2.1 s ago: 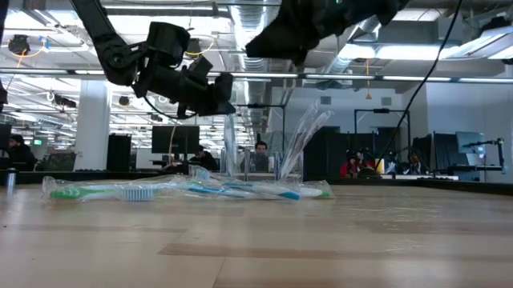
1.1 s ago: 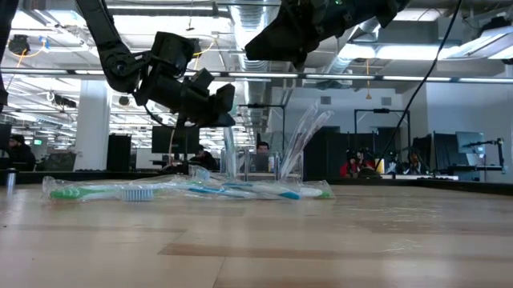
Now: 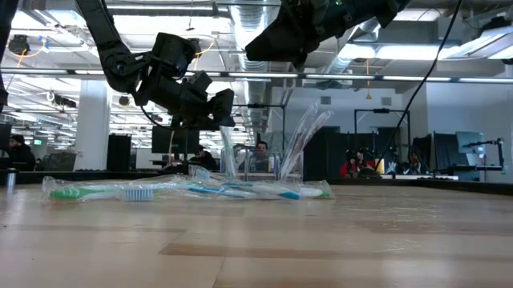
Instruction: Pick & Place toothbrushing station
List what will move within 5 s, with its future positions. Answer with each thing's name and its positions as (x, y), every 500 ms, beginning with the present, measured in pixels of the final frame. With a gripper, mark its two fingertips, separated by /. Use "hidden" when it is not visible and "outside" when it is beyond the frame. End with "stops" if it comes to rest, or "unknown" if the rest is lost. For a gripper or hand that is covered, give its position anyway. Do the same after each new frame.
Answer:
wrapped pink toothbrush: (156, 183) (156, 183) (156, 183) (156, 183) (156, 183) (156, 183) (156, 183) (156, 183) (156, 184) (157, 175) (158, 151)
robot's left gripper: (222, 128)/(234, 124) (216, 128)/(233, 124) (205, 129)/(221, 128) (197, 130)/(211, 126) (190, 137)/(202, 130) (170, 146)/(182, 137) (157, 168)/(171, 164) (156, 174)/(170, 171) (158, 186)/(170, 186) (166, 184)/(169, 184) (175, 167)/(175, 167)

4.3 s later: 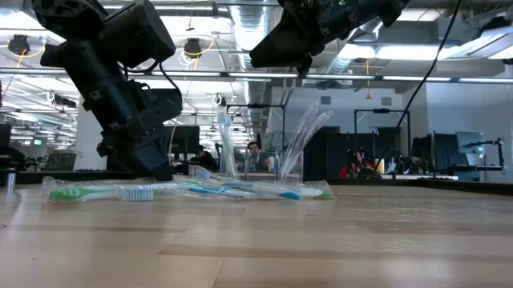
wrapped pink toothbrush: (156, 184) (158, 161) (159, 137) (168, 117) (190, 108) (213, 99) (230, 99) (236, 101) (239, 107) (240, 114) (242, 121)
robot's left gripper: (163, 185)/(170, 184) (169, 182)/(169, 182) (186, 133)/(186, 133) (199, 102)/(199, 102) (213, 91)/(213, 91) (228, 81)/(228, 81) (241, 85)/(241, 85) (243, 85)/(243, 85) (244, 85)/(244, 85) (249, 95)/(249, 95) (249, 103)/(249, 103)

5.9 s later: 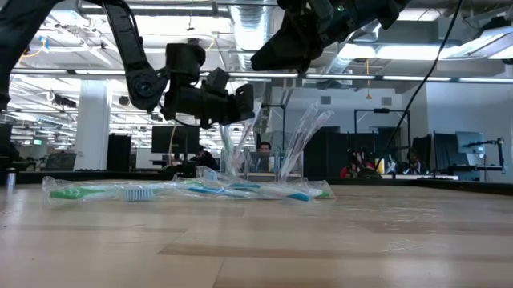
wrapped pink toothbrush: (245, 134) (242, 142) (242, 143) (243, 144) (244, 145) stops
robot's left gripper: (254, 115)/(254, 115) (246, 128)/(246, 128) (245, 129)/(245, 129) (241, 130)/(247, 128) (244, 126)/(251, 124) (241, 102)/(247, 99) (241, 97)/(245, 93) (243, 105)/(245, 101) (236, 125)/(238, 121) (236, 113)/(237, 108) (201, 99)/(202, 93)
robot's right gripper: (252, 64)/(253, 68) (253, 65)/(253, 69) (253, 65)/(253, 69) (253, 65)/(254, 70) (253, 65)/(254, 70) (253, 65)/(254, 70) (253, 66)/(254, 71) (250, 126)/(251, 129) (255, 161)/(258, 162) (260, 183)/(263, 182) (257, 180)/(260, 179)

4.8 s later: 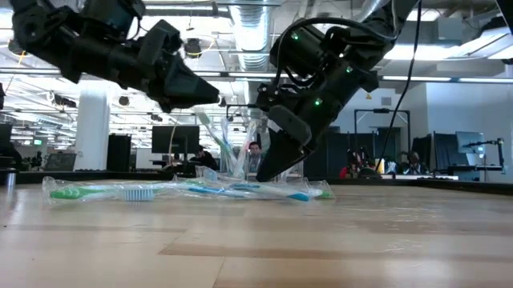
wrapped orange toothbrush: (250, 187) (250, 187) (250, 187) (250, 187) (250, 187) (250, 180) (249, 156) (246, 106) (244, 65) (244, 38) (244, 12)
robot's left gripper: (217, 100)/(218, 95) (186, 93)/(183, 86) (182, 98)/(179, 91) (183, 97)/(179, 90) (183, 96)/(179, 89) (183, 96)/(179, 89) (184, 95)/(180, 88) (186, 87)/(182, 79) (191, 60)/(187, 50) (191, 34)/(187, 23) (189, 18)/(184, 6)
robot's right gripper: (258, 180)/(261, 180) (257, 179)/(260, 179) (253, 176)/(257, 176) (249, 188)/(253, 188) (255, 188)/(255, 188) (258, 180)/(258, 180) (256, 157)/(256, 157) (256, 99)/(256, 99) (245, 44)/(245, 44) (235, 12)/(235, 12) outside

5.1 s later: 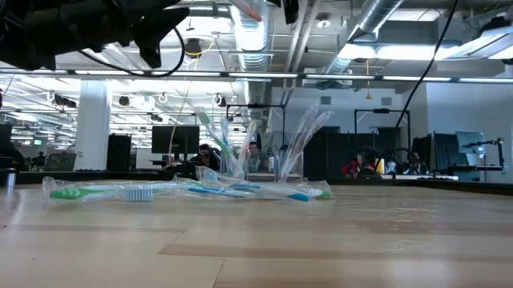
wrapped orange toothbrush: (244, 6) (248, 5) (252, 4) (255, 3) (254, 4) (248, 8) (242, 17) (239, 22) (235, 27) (235, 29) (235, 32)
robot's left gripper: (190, 9)/outside outside outside outside outside (242, 5)/(242, 4) (243, 22)/(243, 21) (243, 37)/(243, 36) (243, 38)/(243, 37) (243, 41)/(243, 40) (243, 45)/(243, 44)
robot's right gripper: outside outside outside outside outside outside outside outside outside outside outside/(208, 4)

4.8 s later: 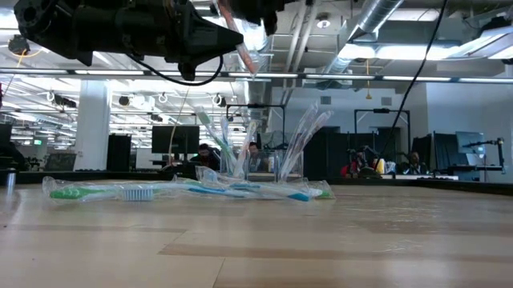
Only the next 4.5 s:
wrapped orange toothbrush: (235, 30) (236, 34) (239, 34) (246, 32) (262, 36) (270, 54) (279, 78) (286, 92) (286, 104) (289, 111)
robot's left gripper: (243, 42)/(243, 41) (242, 46)/(242, 45) (242, 47)/(242, 44) (242, 51)/(242, 44) (236, 52)/(236, 45) (209, 48)/(208, 41) (209, 53)/(209, 46) stops
robot's right gripper: outside/(211, 8) outside/(208, 4) outside outside outside (250, 34)/(251, 34) (266, 62)/(267, 62) (277, 72)/(277, 72) (276, 90)/(276, 90) (281, 94)/(281, 94)

